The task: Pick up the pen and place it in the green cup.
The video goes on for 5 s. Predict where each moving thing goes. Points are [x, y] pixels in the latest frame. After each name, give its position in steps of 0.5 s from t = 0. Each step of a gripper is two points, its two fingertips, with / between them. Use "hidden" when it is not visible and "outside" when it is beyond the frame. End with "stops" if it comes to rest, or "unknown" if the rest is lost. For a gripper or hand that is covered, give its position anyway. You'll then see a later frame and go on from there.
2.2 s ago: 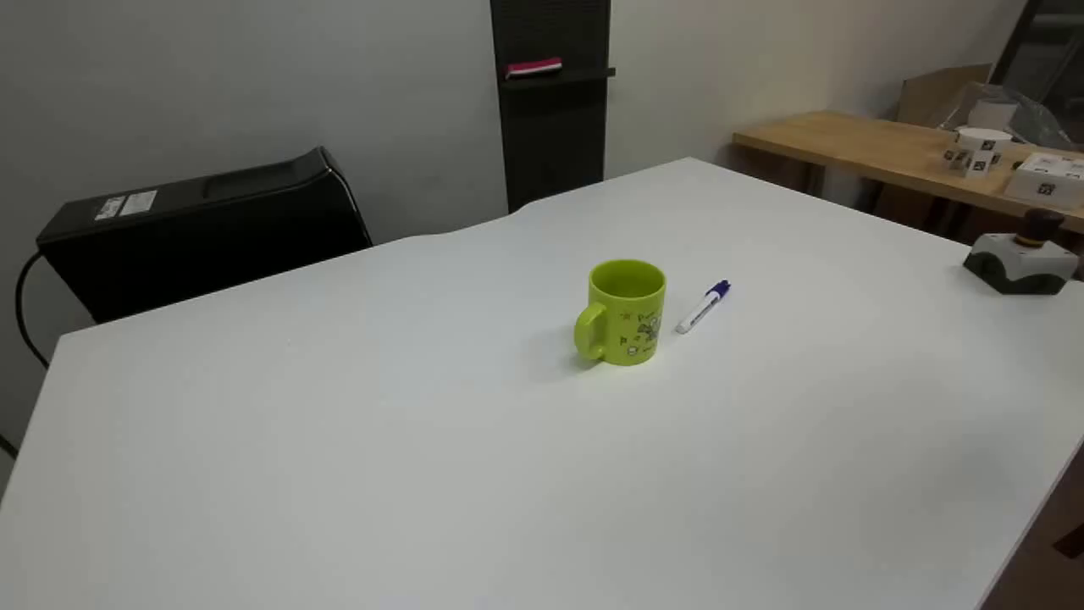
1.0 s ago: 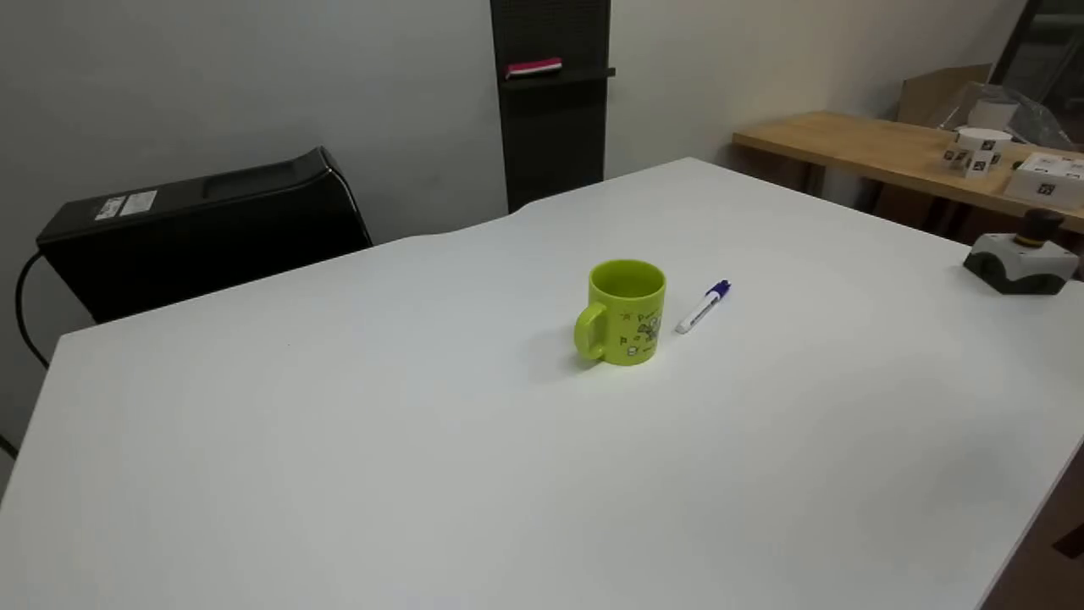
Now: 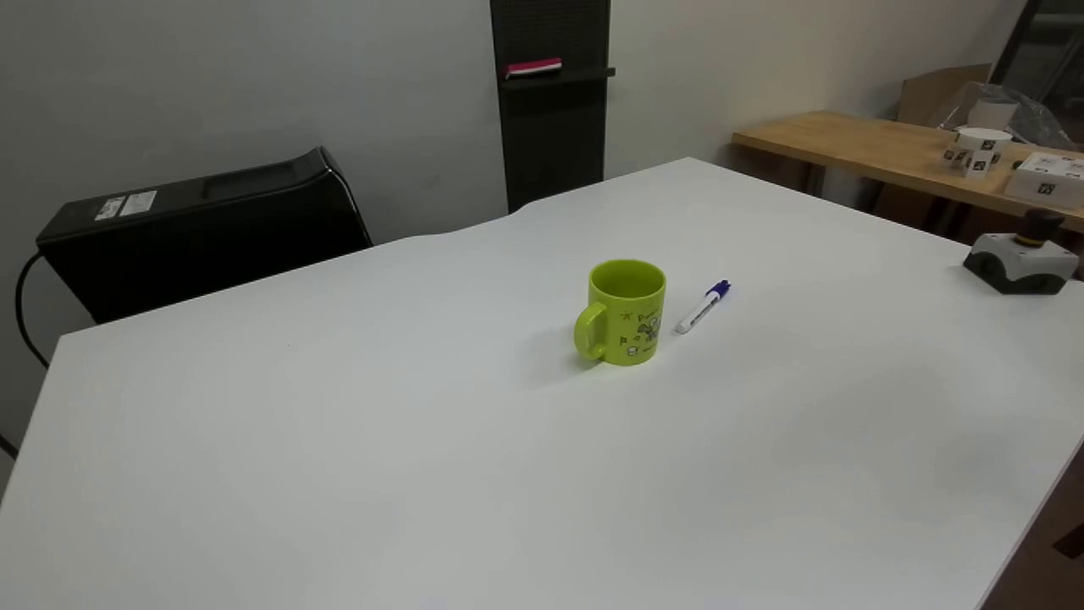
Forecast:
gripper: outside outside [872, 61]/[789, 69] [868, 74]/[786, 83] [869, 76]/[785, 84] [862, 88]/[772, 88] [807, 102]/[723, 96] [746, 138]/[677, 124] [729, 187]/[668, 168] [741, 234]/[678, 211] [763, 253]/[697, 231]

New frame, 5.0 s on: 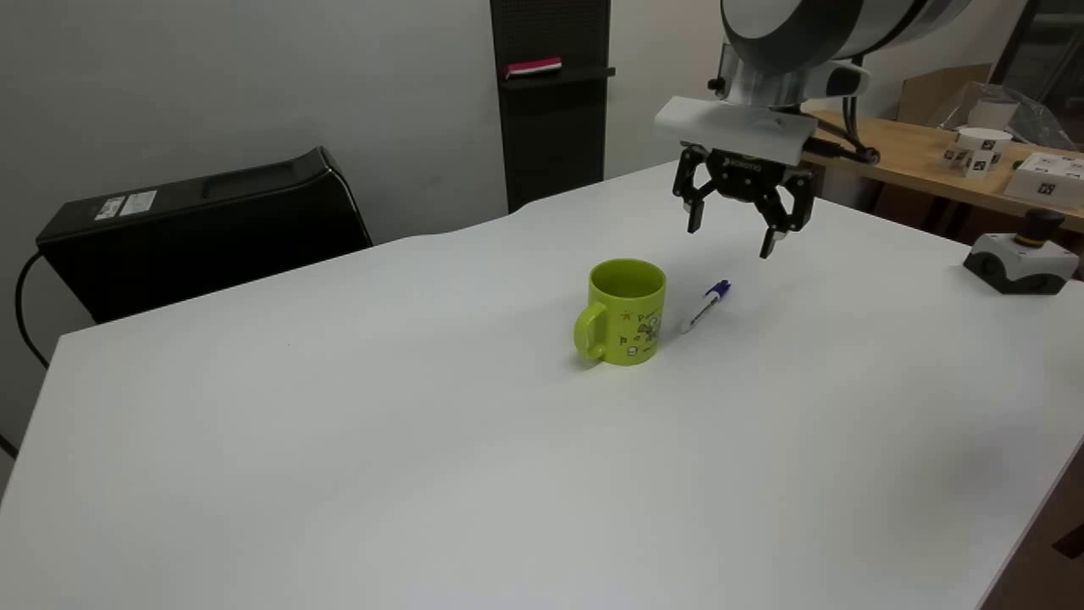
gripper: [763, 253]/[697, 231] [763, 264]/[694, 246] [747, 269]/[681, 253] [744, 275]/[679, 261] [744, 275]/[678, 261] [745, 277]/[679, 263] [749, 295]/[684, 280] [745, 308]/[682, 289] [733, 314]/[677, 293] [708, 306]/[682, 295] [701, 302]/[687, 296]

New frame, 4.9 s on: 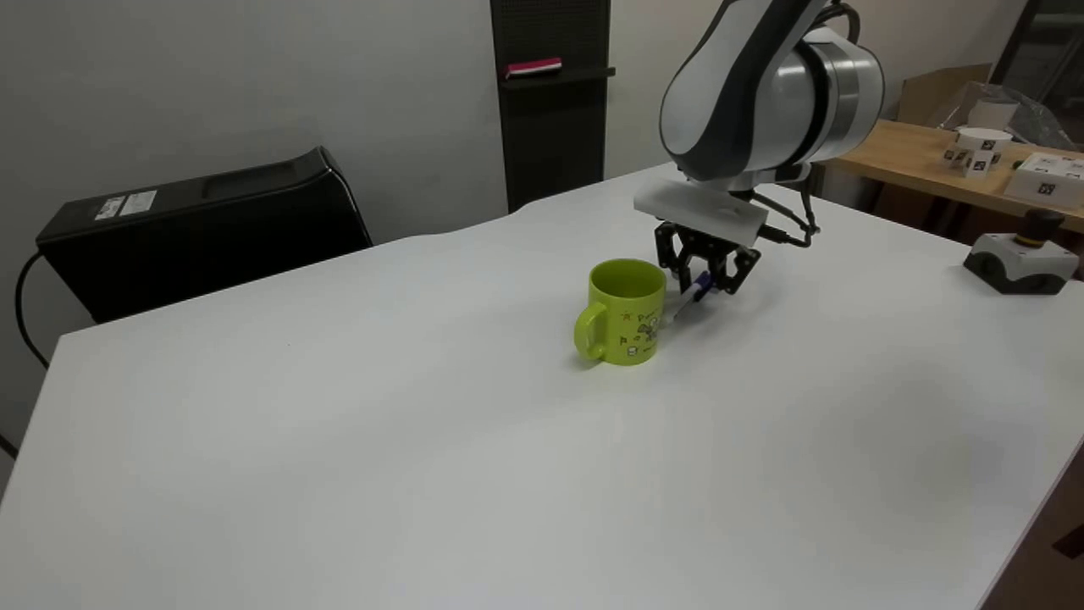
white pen with blue cap: [686, 298] [681, 292] [664, 269] [658, 236] [652, 202] [632, 210] [628, 232] [646, 235] [641, 251] [635, 267] [633, 277]
gripper: [700, 302]/[687, 296] [696, 295]/[682, 290] [677, 272]/[663, 267] [671, 235]/[657, 230] [665, 203]/[650, 199] [644, 209]/[628, 206] [642, 228]/[626, 226] [659, 227]/[642, 225] [657, 236]/[641, 234] [648, 255]/[631, 253] [649, 265]/[632, 264]

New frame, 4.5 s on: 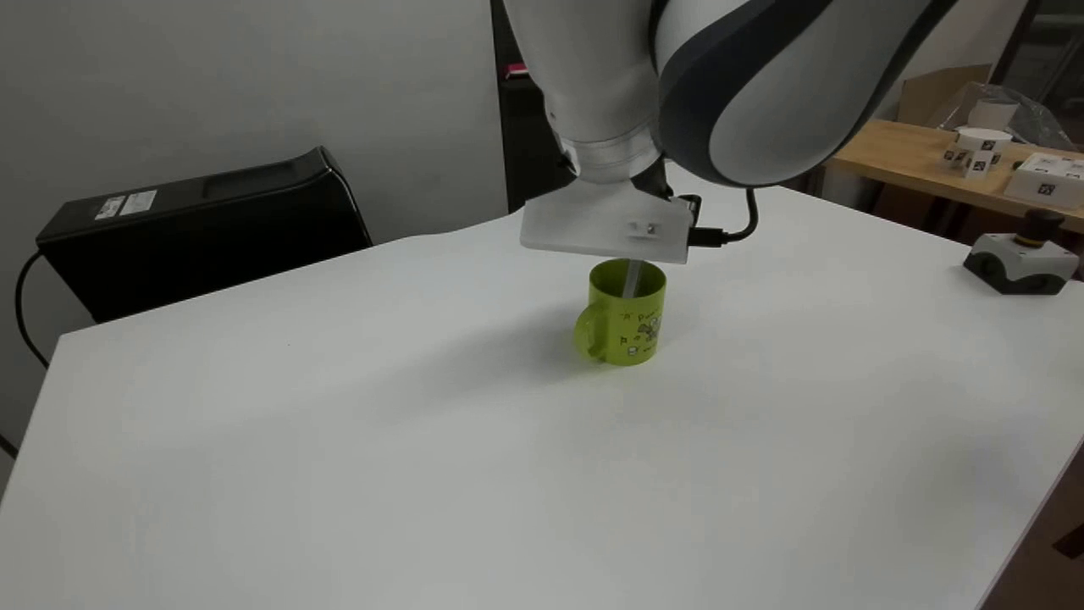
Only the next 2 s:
white pen with blue cap: [635, 266] [633, 276] [631, 286] stops
gripper: [648, 254]/[631, 252] [649, 265]/[631, 264] [669, 263]/[621, 260] [678, 236]/[601, 230] [684, 210]/[604, 205]

